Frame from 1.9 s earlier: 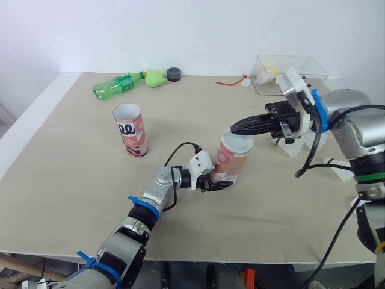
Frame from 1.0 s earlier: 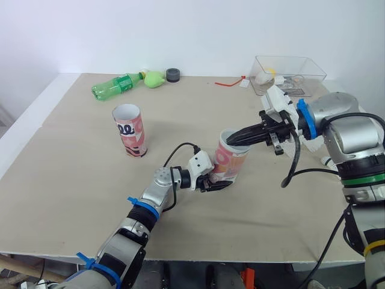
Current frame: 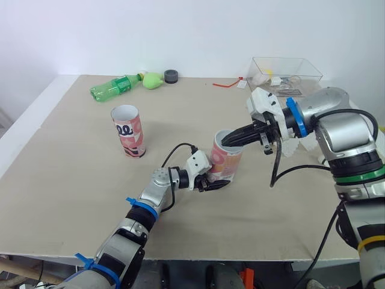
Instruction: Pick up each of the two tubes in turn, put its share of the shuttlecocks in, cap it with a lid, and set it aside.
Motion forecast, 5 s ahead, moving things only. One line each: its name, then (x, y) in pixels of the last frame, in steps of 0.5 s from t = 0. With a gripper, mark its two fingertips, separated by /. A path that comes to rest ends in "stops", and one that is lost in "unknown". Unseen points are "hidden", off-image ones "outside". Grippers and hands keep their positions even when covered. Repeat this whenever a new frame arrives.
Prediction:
pink and orange tube: (225, 158) (226, 158) (227, 159) (226, 159) (224, 158) (222, 159) (220, 159) (219, 158) (213, 158) (208, 157) (203, 154)
white round lid: (229, 141) (231, 141) (232, 142) (231, 141) (228, 140) (227, 141) (225, 141) (223, 140) (217, 140) (210, 139) (204, 136)
pink tube with dark lettering: (129, 132) (129, 132) (130, 131) (129, 131) (125, 131) (124, 131) (123, 131) (122, 131) (121, 132) (120, 132) (118, 132)
white shuttlecock: (286, 146) (286, 146) (287, 145) (286, 144) (284, 143) (282, 143) (281, 143) (280, 143) (279, 143) (278, 143) (275, 142)
white shuttlecock: (337, 168) (338, 168) (339, 168) (339, 167) (337, 165) (336, 165) (335, 165) (333, 164) (332, 164) (330, 164) (328, 163)
white shuttlecock: (308, 140) (309, 140) (310, 140) (310, 139) (307, 137) (306, 137) (305, 137) (304, 137) (303, 137) (301, 136) (299, 136)
left gripper: (230, 181)/(223, 161) (231, 181)/(224, 161) (232, 182)/(225, 161) (231, 183)/(224, 161) (226, 187)/(218, 162) (213, 189)/(204, 164) (207, 192)/(198, 167) (205, 192)/(196, 167) (204, 192)/(195, 167) (202, 192)/(193, 168) (195, 194)/(184, 170)
right gripper: (222, 144)/(221, 141) (231, 135)/(230, 132) (239, 126)/(239, 123) (245, 137)/(248, 128) (242, 175)/(251, 154) (224, 188)/(235, 169) (213, 190)/(226, 172) (209, 186)/(223, 169) (203, 185)/(217, 168) (197, 184)/(212, 166) (194, 181)/(208, 163)

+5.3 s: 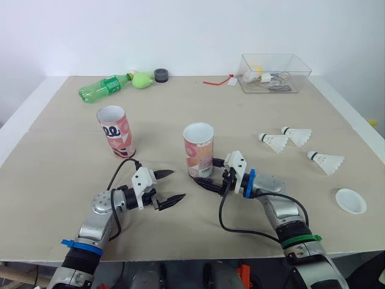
pink and orange tube: (199, 152) (200, 151) (241, 133) (313, 131) (371, 137) hidden hidden hidden hidden hidden (382, 204)
white round lid: (199, 133) (198, 133) (249, 112) (327, 107) (383, 107) hidden hidden hidden hidden hidden hidden
left gripper: (186, 194)/(174, 171) (187, 194)/(176, 170) (193, 195)/(183, 170) (210, 201)/(202, 173) (219, 204)/(212, 175) (229, 202)/(224, 172) (226, 201)/(221, 171) (223, 200)/(218, 171) (220, 199)/(216, 171) stops
right gripper: (192, 178)/(206, 161) (195, 176)/(208, 162) (224, 158)/(242, 151) (286, 152)/(310, 151) (349, 158)/(369, 160) (379, 183)/(384, 186) (379, 186)/(384, 191) (379, 190)/(384, 195) (380, 194)/(384, 200) (373, 199)/(384, 201) (328, 188)/(355, 190)

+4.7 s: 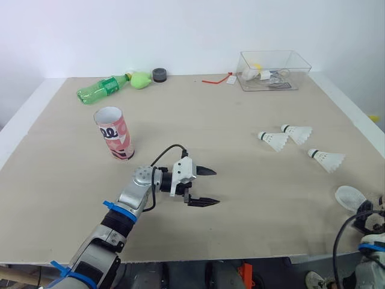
pink tube with dark lettering: (114, 134) (112, 134) (112, 133) (113, 132) (113, 132) (112, 132) (112, 131) (112, 129) (111, 129) (117, 131) (157, 146)
white shuttlecock: (327, 160) (324, 158) (323, 158) (323, 159) (323, 159) (322, 158) (321, 158) (321, 158) (319, 157) (321, 158) (326, 160)
left gripper: (220, 202)/(217, 173) (218, 196)/(214, 169) (191, 175)/(177, 158) (154, 168)/(129, 162) (137, 161)/(110, 159) (132, 152)/(106, 150) (133, 146)/(107, 143) (133, 143)/(109, 140) (132, 143)/(110, 139) (135, 148)/(116, 141) (159, 171)/(149, 155)
right gripper: (368, 200)/(384, 200) (302, 179)/(335, 183) (232, 175)/(247, 161) (198, 174)/(204, 152) (197, 171)/(204, 149) (200, 169)/(209, 149) (202, 168)/(212, 148) (202, 168)/(212, 148) (202, 168)/(212, 148) (202, 168)/(212, 148) (206, 166)/(217, 146)

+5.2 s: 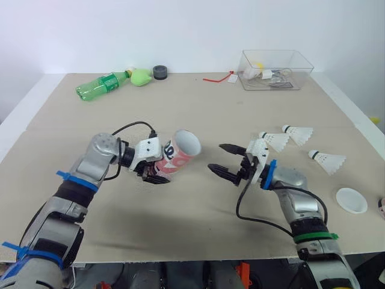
pink tube with dark lettering: (176, 154) (192, 156) (197, 155) (199, 155) (199, 153) (202, 151) (210, 148) (213, 146) (212, 146) (213, 147) (215, 149)
white shuttlecock: (275, 140) (280, 141) (283, 141) (283, 141) (283, 141) (282, 120) (254, 122) (234, 130) hidden hidden hidden
white shuttlecock: (328, 161) (333, 163) (336, 163) (337, 163) (337, 163) hidden (339, 164) stops
white shuttlecock: (298, 134) (303, 135) (307, 136) (307, 136) (307, 136) hidden hidden hidden (309, 137) stops
left gripper: (170, 181)/(165, 161) (179, 179)/(175, 161) (184, 178)/(180, 160) (185, 178)/(180, 160) (186, 177)/(182, 158) (189, 176)/(184, 157) (197, 174)/(191, 155) (200, 173)/(194, 154) (200, 173)/(194, 154) (200, 174)/(194, 156) (202, 176)/(197, 158)
right gripper: (208, 166)/(219, 145) (238, 150)/(257, 137) (274, 148)/(297, 140) (271, 146)/(292, 140) (276, 141)/(285, 139) (277, 126)/(283, 125) (252, 133)/(260, 127) (236, 142)/(240, 132) (246, 132)/(254, 109) (298, 143)/(321, 128) (327, 162)/(355, 158)

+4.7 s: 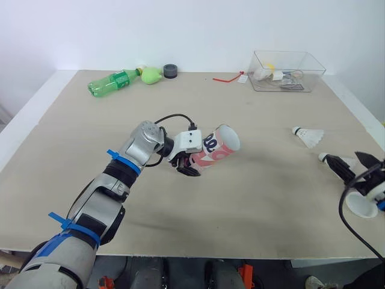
white shuttlecock: (338, 164) (338, 164) (338, 164) (336, 164) (336, 164) (335, 161) (331, 146) (275, 128) (246, 122) (239, 128) hidden
right gripper: (325, 156)/(355, 152) (327, 166)/(356, 163) (327, 163)/(354, 162) (322, 162)/(349, 163) (321, 164)/(347, 167) (313, 160)/(337, 162) (312, 150)/(325, 149) (264, 139)/(271, 134) (239, 136)/(247, 128) (236, 141)/(241, 129) (238, 132)/(244, 106)

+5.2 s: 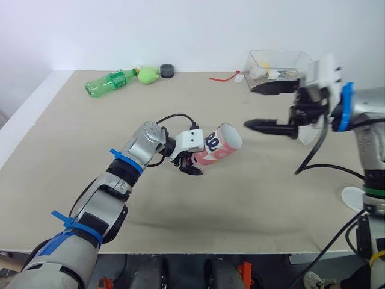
white shuttlecock: (305, 133) (304, 133) (304, 132) (304, 132) (303, 132) (302, 132) (300, 130) (302, 85) (242, 110) (232, 120) (227, 128)
right gripper: (244, 124)/(250, 90) (267, 133)/(284, 114) (286, 139)/(310, 134) (286, 135)/(310, 130) (287, 131)/(309, 127) (290, 129)/(306, 126) (295, 130)/(301, 128) (304, 91)/(310, 88) (255, 117)/(259, 112) (242, 129)/(245, 124) (236, 128)/(238, 121)

